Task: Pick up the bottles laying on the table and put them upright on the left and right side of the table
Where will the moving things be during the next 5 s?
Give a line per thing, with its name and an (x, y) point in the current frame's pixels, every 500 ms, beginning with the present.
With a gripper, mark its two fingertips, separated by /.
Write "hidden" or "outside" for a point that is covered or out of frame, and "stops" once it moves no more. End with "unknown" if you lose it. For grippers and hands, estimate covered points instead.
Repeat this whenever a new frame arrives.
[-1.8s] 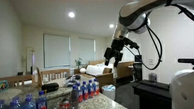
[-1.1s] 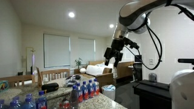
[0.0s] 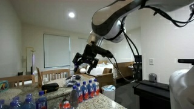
gripper: (88, 73)/(76, 72) (73, 91)/(58, 90) (73, 91)/(58, 92) (66, 97)/(51, 100) (61, 108)/outside outside outside outside outside outside outside

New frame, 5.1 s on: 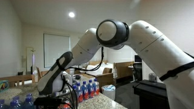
clear Fiji water bottle with blue cap: hidden hidden hidden hidden (51, 107) (50, 107) (49, 106) (48, 106) (38, 107) (37, 108) hidden
gripper: outside outside outside outside outside outside (39, 107)/(36, 107) (51, 104)/(48, 104) outside outside outside

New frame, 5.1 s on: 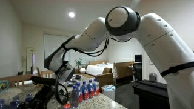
gripper: outside outside outside outside outside outside outside outside (30, 102)/(23, 101) (59, 94)/(42, 94) (63, 94)/(42, 99)

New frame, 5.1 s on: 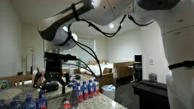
gripper: (63, 94)/(42, 98) (68, 91)/(49, 92) (68, 87)/(53, 86) (73, 92)/(59, 93) (76, 94)/(62, 96) (76, 96)/(62, 98) (76, 102)/(64, 104) (74, 105)/(62, 107) (72, 108)/outside outside outside

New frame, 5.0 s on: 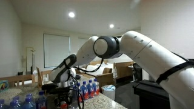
clear Fiji water bottle with blue cap: (64, 106) (63, 107) (62, 108) hidden hidden (67, 108) (71, 108) (77, 108) (83, 105) (90, 101) (97, 97)
gripper: outside outside outside outside outside outside outside outside outside (95, 108)/(92, 105) (101, 104)/(99, 102)

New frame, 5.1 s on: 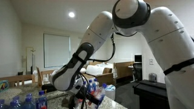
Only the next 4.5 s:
clear Fiji water bottle with blue cap: (98, 97) (97, 96) (96, 96) (99, 99) (104, 104) (107, 107) stops
gripper: (102, 104)/(99, 101) (101, 104)/(100, 102) (100, 103)/(99, 101) (99, 101)/(99, 99) (98, 101)/(98, 98) (98, 100)/(98, 98) (91, 104)/(90, 101) (88, 102)/(86, 99) (90, 95)/(86, 91) (98, 88)/(93, 84)

